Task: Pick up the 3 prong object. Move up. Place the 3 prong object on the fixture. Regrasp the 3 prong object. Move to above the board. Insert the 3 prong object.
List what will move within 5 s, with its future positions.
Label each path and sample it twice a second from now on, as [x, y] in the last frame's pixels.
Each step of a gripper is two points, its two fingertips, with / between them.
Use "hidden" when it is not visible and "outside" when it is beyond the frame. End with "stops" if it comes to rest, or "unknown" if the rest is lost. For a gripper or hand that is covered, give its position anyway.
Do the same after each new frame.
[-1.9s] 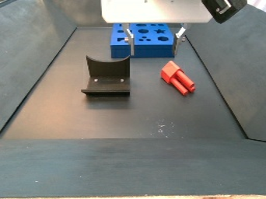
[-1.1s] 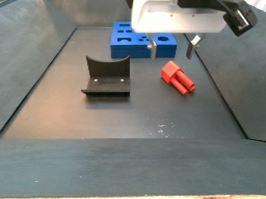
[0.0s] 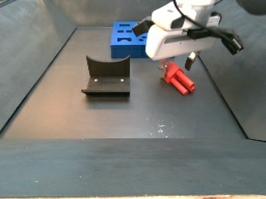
red three-prong object: [177, 77] [182, 76] [181, 76] [182, 75] [183, 69] [187, 56] [189, 43] [190, 32] [187, 20] [183, 9] [174, 0]
gripper: [164, 76]/[185, 70] [171, 77]/[180, 74] [170, 77]/[180, 74] [170, 77]/[180, 74] [171, 71]/[180, 69] [173, 59]/[183, 57] [175, 47]/[185, 45] [178, 31]/[189, 30] [179, 13]/[192, 13] [172, 5]/[190, 6] [157, 0]/[178, 1]

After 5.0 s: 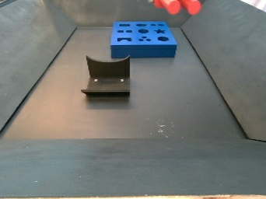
red three-prong object: [174, 0] [154, 4] [134, 19] [123, 22] [112, 23] [108, 43] [108, 63] [108, 69] stops
gripper: [157, 0]/[178, 1] [138, 8]/[157, 8] [124, 17]/[140, 18] [112, 17]/[128, 18] [101, 17]/[117, 18] [101, 37]/[115, 36] [101, 60]/[114, 59] [101, 61]/[114, 61] [90, 51]/[121, 50] [86, 29]/[120, 28] [87, 6]/[121, 4]

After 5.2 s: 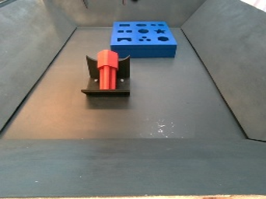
red three-prong object: [108, 69] [108, 69] [108, 69] [108, 69] [108, 69] [108, 69] [108, 69] [108, 69] [108, 69] [109, 63] [111, 55]
gripper: [88, 5]/[122, 2] [87, 8]/[121, 4] [87, 10]/[121, 5] [87, 8]/[123, 5] [87, 6]/[124, 4] [86, 4]/[124, 3] [91, 25]/[126, 22] [94, 48]/[126, 45] [95, 64]/[125, 62] [94, 68]/[124, 65] [105, 57]/[118, 56]

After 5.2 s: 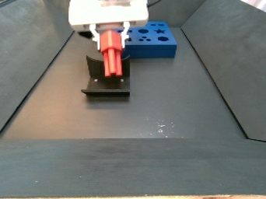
red three-prong object: [112, 52] [116, 29] [120, 10] hidden hidden hidden hidden hidden hidden hidden [152, 2]
gripper: [106, 50]/[120, 49] [109, 27]/[125, 26] [112, 3]/[129, 2] outside outside outside outside outside outside outside outside

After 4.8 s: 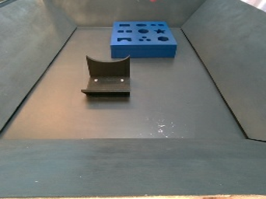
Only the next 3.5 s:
red three-prong object: [153, 0] [152, 5] [150, 12] [148, 18] [147, 20] [146, 23] [146, 27] [147, 36]
gripper: outside outside [144, 11]/[154, 12] [142, 13]/[151, 14] [143, 18]/[150, 20] [144, 18]/[151, 20] [144, 22]/[151, 24] [141, 25]/[155, 32]

